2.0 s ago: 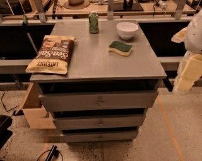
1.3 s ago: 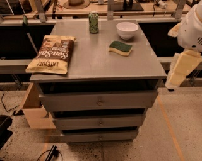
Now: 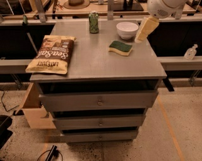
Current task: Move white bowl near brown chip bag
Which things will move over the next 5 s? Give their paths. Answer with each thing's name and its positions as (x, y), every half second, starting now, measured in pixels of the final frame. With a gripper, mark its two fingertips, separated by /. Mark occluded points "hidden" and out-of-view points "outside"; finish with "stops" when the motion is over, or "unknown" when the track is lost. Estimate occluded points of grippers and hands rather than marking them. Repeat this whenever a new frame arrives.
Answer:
robot gripper: (145, 0)/(137, 42) (139, 1)/(135, 44) (140, 3)/(137, 45) (136, 6)/(138, 45) (133, 8)/(137, 45) (131, 9)/(137, 45) (129, 10)/(136, 45) (130, 10)/(136, 45) (131, 9)/(136, 44) (131, 12)/(134, 46) (131, 17)/(133, 43)

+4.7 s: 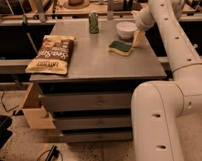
white bowl: (127, 31) (127, 31) (128, 29) (129, 27) (128, 24) (126, 19) (124, 15) (124, 8) (127, 5) (124, 9) (122, 12)
robot gripper: (132, 12)/(134, 47) (130, 20)/(132, 42) (130, 25)/(130, 38) (129, 28)/(129, 36) (128, 27)/(128, 32) (127, 22)/(128, 28) (126, 18)/(127, 24) (127, 10)/(128, 17) (131, 6)/(132, 13) (129, 9)/(130, 17) (127, 13)/(128, 21)

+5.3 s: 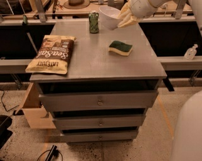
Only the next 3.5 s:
white bowl: (112, 18) (110, 20) (102, 28) (91, 35) (83, 43) (81, 49) stops
robot gripper: (118, 18)/(118, 26) (116, 20)/(117, 29) (109, 28)/(110, 36) (97, 36)/(100, 44) (89, 44)/(92, 52) (87, 50)/(90, 57) (86, 50)/(90, 58) (83, 46)/(93, 63)

